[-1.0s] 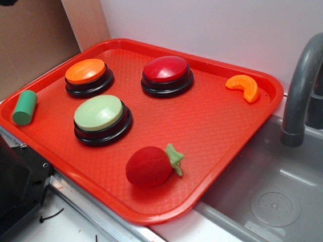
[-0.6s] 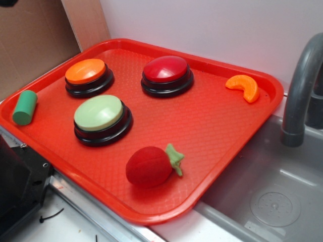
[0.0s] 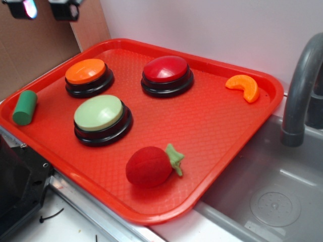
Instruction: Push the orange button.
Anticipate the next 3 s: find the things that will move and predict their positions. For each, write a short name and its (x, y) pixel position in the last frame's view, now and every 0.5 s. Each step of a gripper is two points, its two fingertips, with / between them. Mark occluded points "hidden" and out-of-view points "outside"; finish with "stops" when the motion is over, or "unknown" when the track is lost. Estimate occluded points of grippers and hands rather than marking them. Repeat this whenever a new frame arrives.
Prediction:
robot's right gripper: (31, 17)/(65, 19) (50, 57)/(82, 58) (60, 60)/(90, 62) (51, 50)/(82, 54) (45, 35)/(77, 39) (43, 26)/(76, 30) (39, 16)/(73, 19)

